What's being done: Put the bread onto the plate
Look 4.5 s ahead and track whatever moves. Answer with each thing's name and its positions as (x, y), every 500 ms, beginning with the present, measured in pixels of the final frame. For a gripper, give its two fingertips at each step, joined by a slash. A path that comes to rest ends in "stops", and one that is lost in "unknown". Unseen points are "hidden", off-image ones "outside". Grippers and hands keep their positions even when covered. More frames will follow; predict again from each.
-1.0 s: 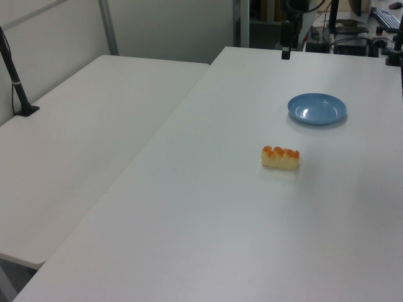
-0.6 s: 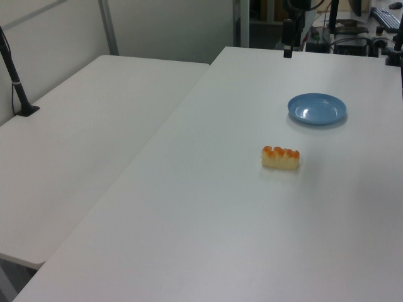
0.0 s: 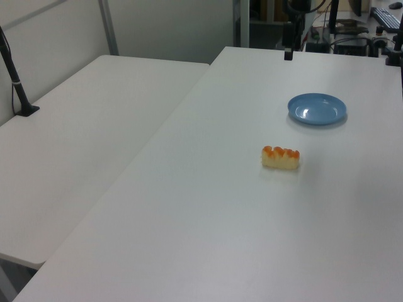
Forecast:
yellow bread with orange top: (280, 158) (280, 158) (280, 158) (280, 158) (280, 124) (296, 68) (306, 59) (306, 95) (310, 107) (310, 107)
gripper: (296, 50)/(289, 61) (293, 88)/(288, 101) (285, 129)/(282, 147) (284, 151)/(281, 169) (276, 135)/(274, 141) (302, 59)/(301, 61) (309, 54)/(308, 57) (308, 95)/(307, 102) (309, 88)/(306, 103) (297, 49)/(288, 61)

